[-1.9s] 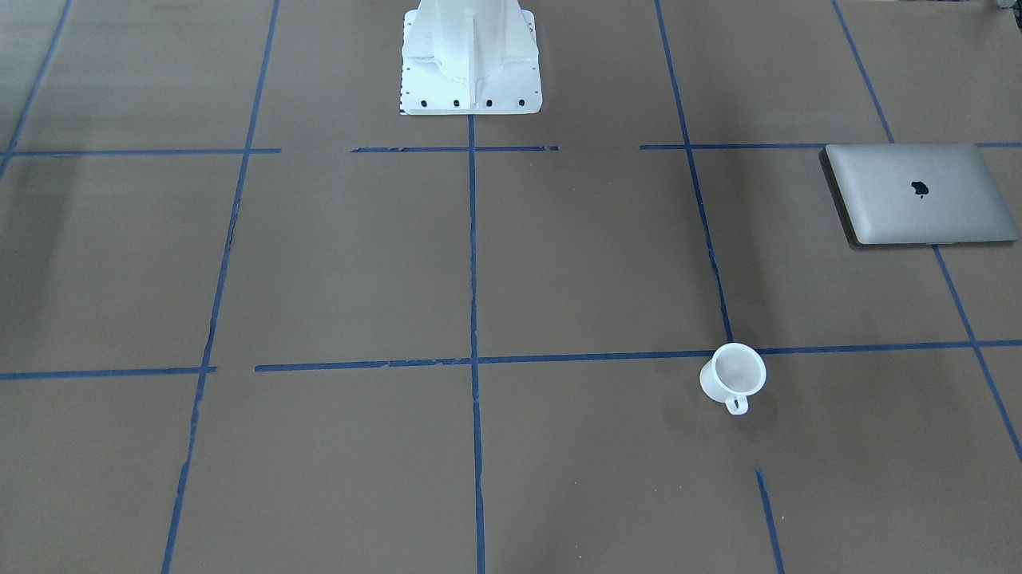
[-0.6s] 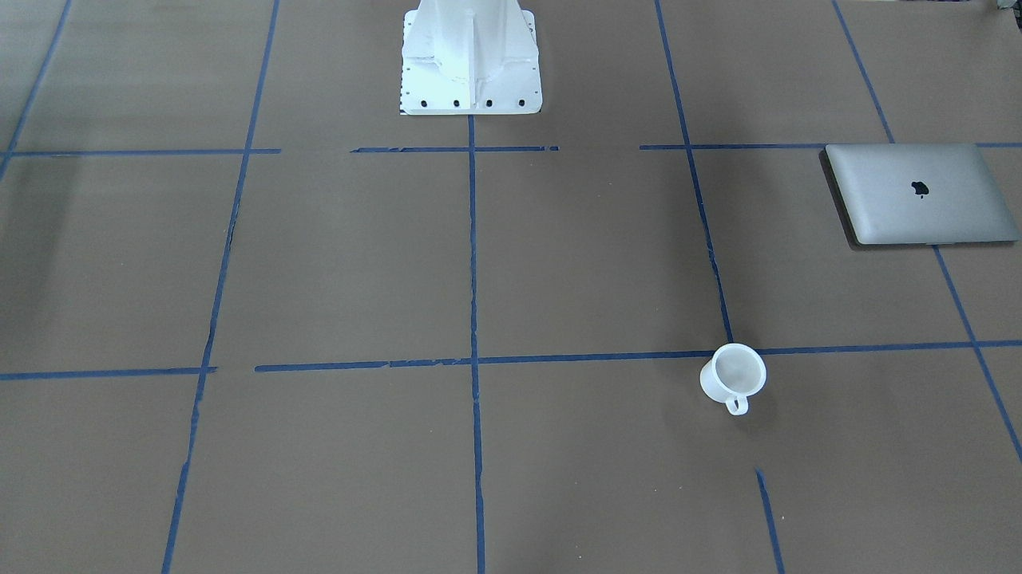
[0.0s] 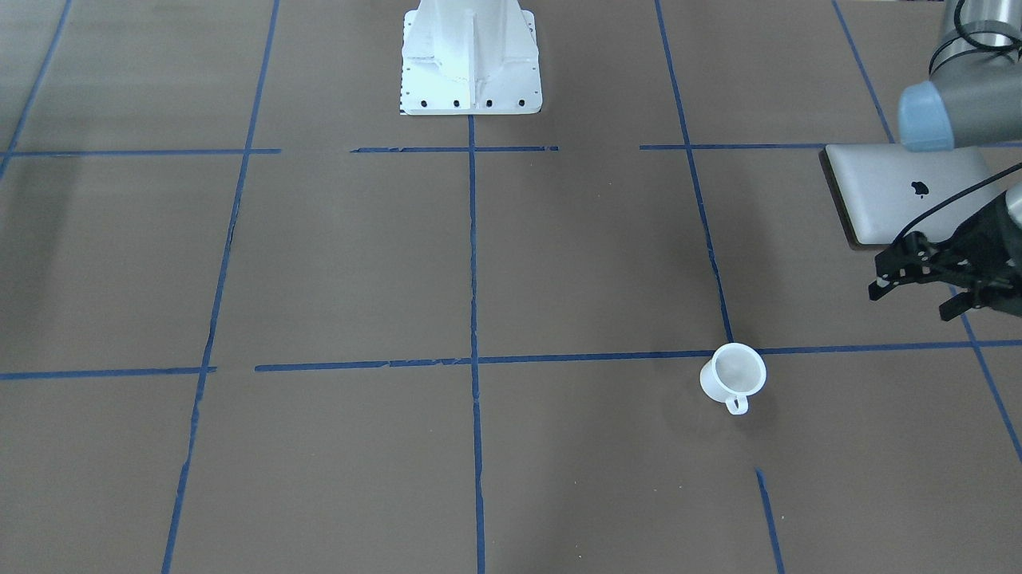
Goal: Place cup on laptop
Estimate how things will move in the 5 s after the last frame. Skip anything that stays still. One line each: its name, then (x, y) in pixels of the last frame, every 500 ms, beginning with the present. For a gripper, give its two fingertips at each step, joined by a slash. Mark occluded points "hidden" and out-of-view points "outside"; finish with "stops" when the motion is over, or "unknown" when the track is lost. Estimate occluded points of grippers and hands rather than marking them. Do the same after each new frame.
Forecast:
white cup with handle: (733, 376) (733, 376) (733, 376) (732, 375) (731, 372) (749, 352) (817, 288) (884, 224) (940, 174) (957, 170) (959, 171)
robot's left gripper: (938, 315)/(872, 295) (851, 393)/(786, 382) (790, 408)/(731, 402) (762, 407)/(711, 402) (742, 409)/(709, 405) (737, 413)/(728, 412) (798, 359)/(788, 358) (872, 264)/(863, 263) (949, 207)/(940, 206) (961, 204)/(952, 203) (958, 210)/(948, 209)

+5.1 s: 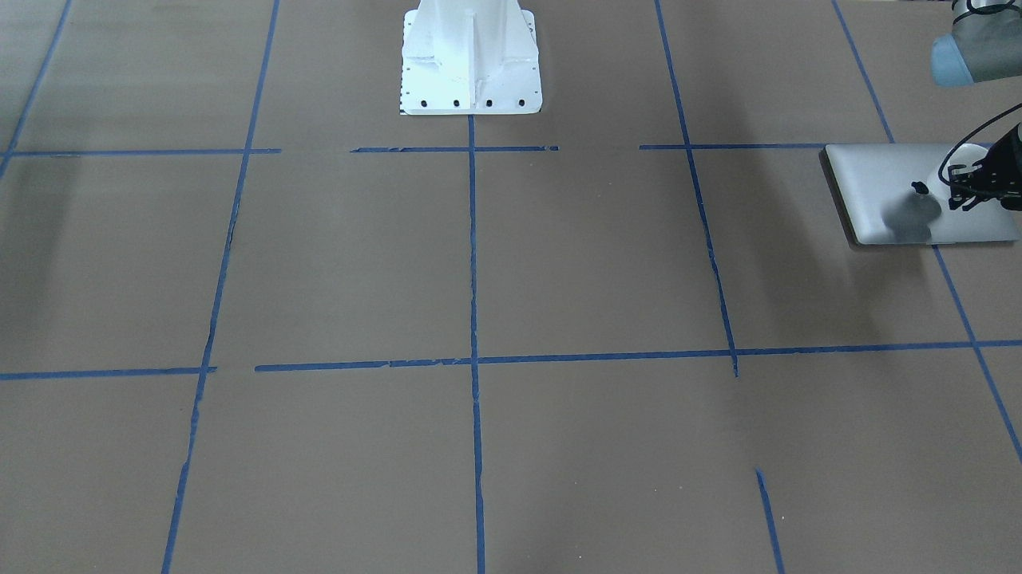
white cup with handle: (958, 172) (952, 177) (947, 182) stops
robot's left gripper: (957, 212)/(948, 211) (946, 213)/(937, 211) (940, 211)/(932, 210) (940, 213)/(930, 212) (952, 215)/(920, 209) (965, 209)/(913, 199) (988, 207)/(929, 198) outside outside outside outside

